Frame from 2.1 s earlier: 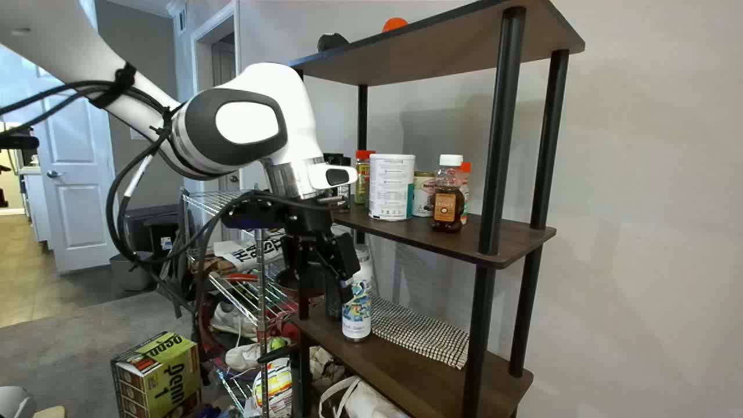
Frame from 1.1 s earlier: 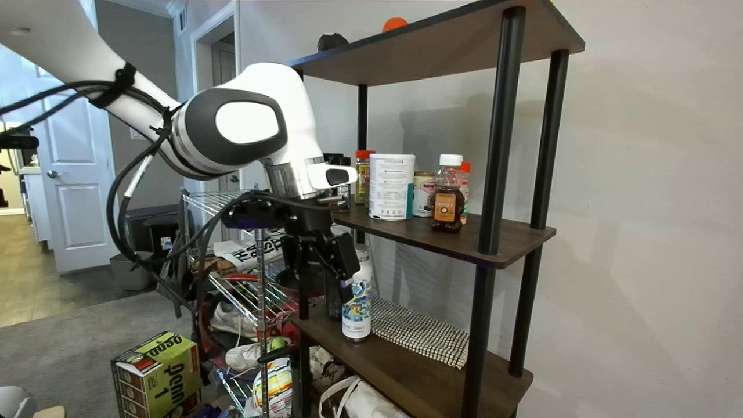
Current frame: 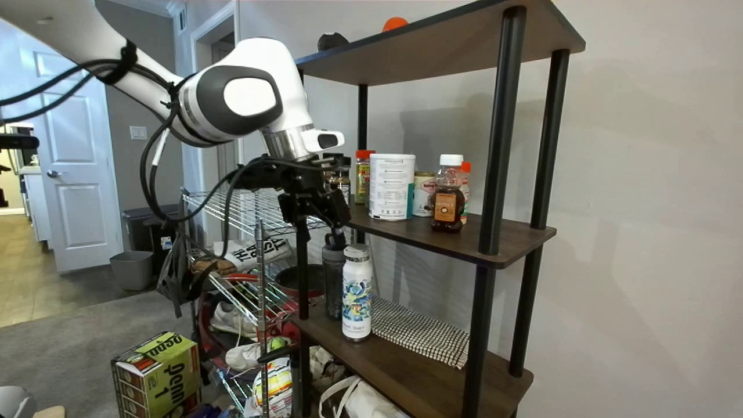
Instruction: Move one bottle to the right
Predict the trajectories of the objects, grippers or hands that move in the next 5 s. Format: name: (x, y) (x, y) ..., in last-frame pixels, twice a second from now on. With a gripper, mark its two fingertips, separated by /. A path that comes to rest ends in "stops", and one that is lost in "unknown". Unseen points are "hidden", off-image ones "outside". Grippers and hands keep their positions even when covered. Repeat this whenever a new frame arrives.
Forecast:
black-capped spice jar with blue label: (341, 186) (341, 186) (341, 186) (341, 186) (341, 186) (344, 185) (350, 185) (354, 185) stops
gripper: (340, 245)/(308, 242) (338, 227)/(308, 222) (315, 189)/(283, 186) (299, 171)/(265, 169) (306, 169)/(275, 169) (336, 157)/(308, 158) (358, 163)/(331, 164) (355, 159)/(329, 159) (364, 158)/(339, 158) (371, 167)/(347, 168) (371, 168)/(349, 168)

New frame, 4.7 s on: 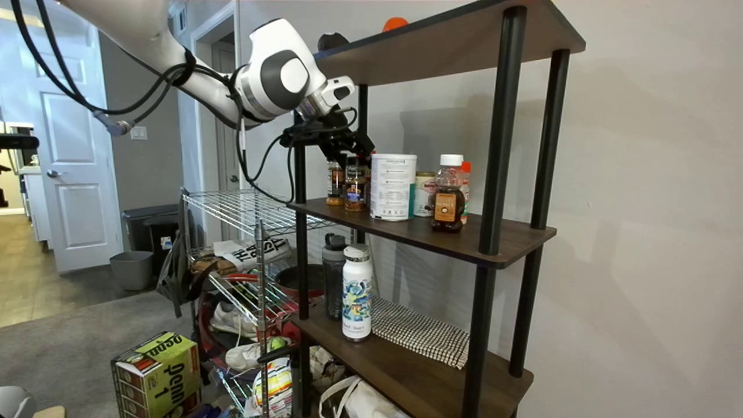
black-capped spice jar with blue label: (355, 185) (357, 185) (355, 186) (351, 188) (348, 190) (365, 184) (374, 180) (388, 180) (403, 185) (412, 194) (417, 196)
gripper: (371, 167)/(347, 168) (372, 168)/(354, 168) (377, 168)/(362, 168) (366, 166)/(350, 165) (365, 169)/(349, 168) (387, 160)/(370, 159) (389, 155)/(372, 155) (405, 153)/(388, 154) (421, 158)/(403, 159) (432, 175)/(414, 175) (438, 171)/(413, 171)

